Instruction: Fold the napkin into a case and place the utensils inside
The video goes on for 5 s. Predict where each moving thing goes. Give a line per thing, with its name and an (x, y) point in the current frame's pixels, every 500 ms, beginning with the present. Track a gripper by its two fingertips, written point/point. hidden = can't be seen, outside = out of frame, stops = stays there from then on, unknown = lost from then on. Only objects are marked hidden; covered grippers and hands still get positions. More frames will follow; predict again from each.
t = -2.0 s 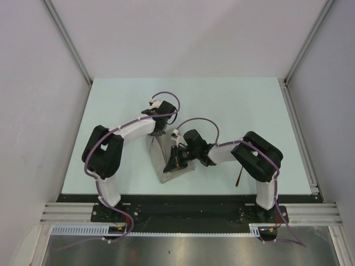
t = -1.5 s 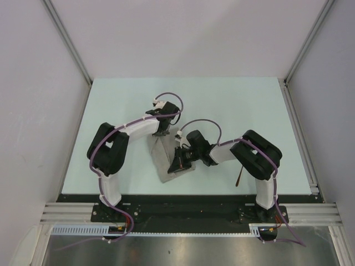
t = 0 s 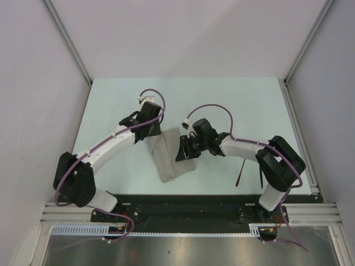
robot's left gripper: (151, 131)/(157, 130) (153, 142)/(156, 141) (156, 143)/(159, 142) (157, 143)/(159, 142) (154, 136)/(156, 135) (155, 139)/(156, 138) (156, 142)/(156, 142) (156, 142)/(156, 142) (155, 142)/(155, 142) (152, 137)/(155, 136) (171, 152)/(179, 152)
robot's right gripper: (176, 160)/(181, 160) (170, 167)/(175, 166) (170, 169)/(172, 169) (174, 166)/(174, 166) (176, 166)/(176, 166) (176, 164)/(180, 164) (159, 170)/(160, 170) (164, 172)/(164, 172) (166, 179)/(166, 179) (178, 155)/(184, 154) (195, 160)/(203, 161)

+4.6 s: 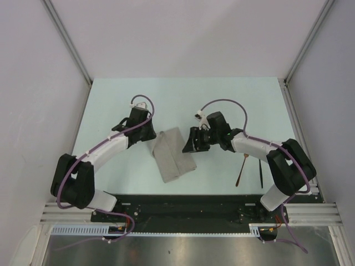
robot's left gripper: (153, 136)/(156, 135) (174, 155)/(182, 156) (188, 163)/(198, 165) (192, 167)/(196, 168) (188, 168)/(188, 168) (182, 169)/(182, 169) (179, 168)/(179, 168) (174, 167)/(174, 167) (170, 166)/(170, 166) (169, 167)/(169, 167) (173, 169)/(174, 169)
robot's right gripper: (183, 152)/(189, 152) (197, 161)/(205, 163) (218, 146)/(226, 150) (218, 151)/(226, 155) (202, 150)/(211, 154) (181, 146)/(189, 149) (176, 145)/(183, 148) (177, 142)/(182, 145) (176, 142)/(182, 145) (176, 143)/(179, 144) (174, 140)/(176, 141)

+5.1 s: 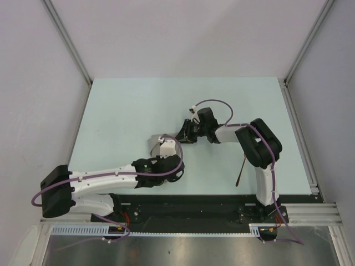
robot's left gripper: (173, 169)/(175, 169) (170, 169)/(178, 170) (154, 149)/(160, 147) (153, 141)/(156, 140) (158, 141)/(160, 140) (159, 140)/(161, 140) (154, 143)/(162, 140) (157, 156)/(164, 155) (158, 155)/(160, 155) stops
robot's right gripper: (174, 140)/(176, 141) (174, 143)/(176, 144) (175, 143)/(178, 145) (176, 145)/(177, 145) (170, 146)/(171, 146) (162, 148)/(162, 148) (160, 147)/(161, 147) (159, 146)/(160, 147) (162, 142)/(167, 145) (176, 140)/(181, 141) (177, 147)/(181, 147)

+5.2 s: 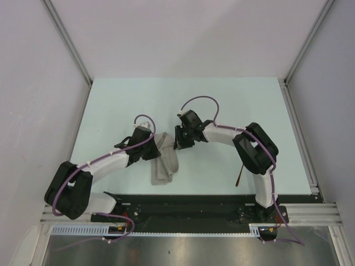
robot's left gripper: (159, 154)/(160, 154) (161, 154)/(162, 153) (158, 146)/(161, 145) (160, 144)/(161, 143) (160, 143)/(160, 143) (159, 143)/(160, 142) (159, 142)/(164, 140) (168, 148)/(175, 146) (168, 150)/(176, 148) (172, 157)/(180, 157) (181, 169)/(191, 171)
robot's right gripper: (175, 148)/(179, 148) (169, 143)/(174, 142) (171, 143)/(174, 143) (173, 143)/(173, 143) (176, 143)/(176, 143) (182, 142)/(183, 142) (183, 143)/(183, 143) (180, 145)/(182, 145) (179, 139)/(183, 140) (188, 137)/(193, 139) (192, 140)/(197, 143)

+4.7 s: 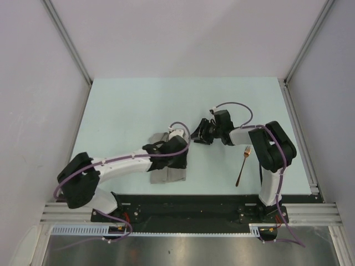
grey cloth napkin: (168, 158) (168, 158) (168, 158) (168, 158) (167, 158) (165, 158) (164, 158) (163, 158) (161, 159) (158, 160) (158, 160)
robot's left gripper: (177, 162)/(186, 163) (180, 170)/(190, 173) (183, 174)/(184, 174) (174, 169)/(174, 169) (174, 169)/(174, 169) (172, 167)/(172, 167) (169, 169)/(169, 169) (165, 173)/(165, 173) (157, 177)/(157, 177) (151, 179)/(151, 179) (144, 179)/(151, 178)
robot's right gripper: (190, 138)/(194, 141) (191, 141)/(197, 145) (189, 143)/(195, 147) (189, 146)/(194, 152) (177, 150)/(185, 157) (171, 154)/(179, 161) (174, 141)/(183, 147) (173, 140)/(175, 141) (163, 139)/(165, 139) (158, 140)/(163, 141) (154, 142)/(159, 142)

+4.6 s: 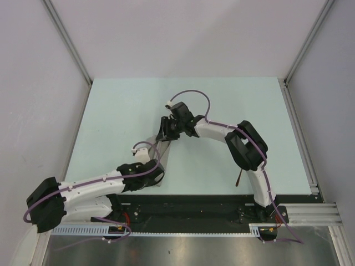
grey cloth napkin: (158, 160) (158, 160) (158, 160) (158, 160) (158, 160) (158, 160) (158, 160) (158, 160) (159, 161) (163, 162) (166, 163)
robot's left gripper: (150, 179)/(150, 179) (142, 178)/(152, 176) (142, 157)/(154, 154) (147, 154)/(153, 153) (147, 155)/(152, 154) (146, 155)/(153, 153) (154, 141)/(160, 140) (171, 142)/(172, 142) (169, 140)/(170, 140) stops
robot's right gripper: (157, 140)/(162, 140) (154, 142)/(159, 142) (153, 140)/(159, 142) (161, 135)/(173, 138) (173, 147)/(179, 149) (172, 150)/(172, 150) (169, 150)/(169, 150) (170, 150)/(170, 150) (173, 151)/(173, 151) (177, 151)/(177, 151) (181, 155)/(181, 155)

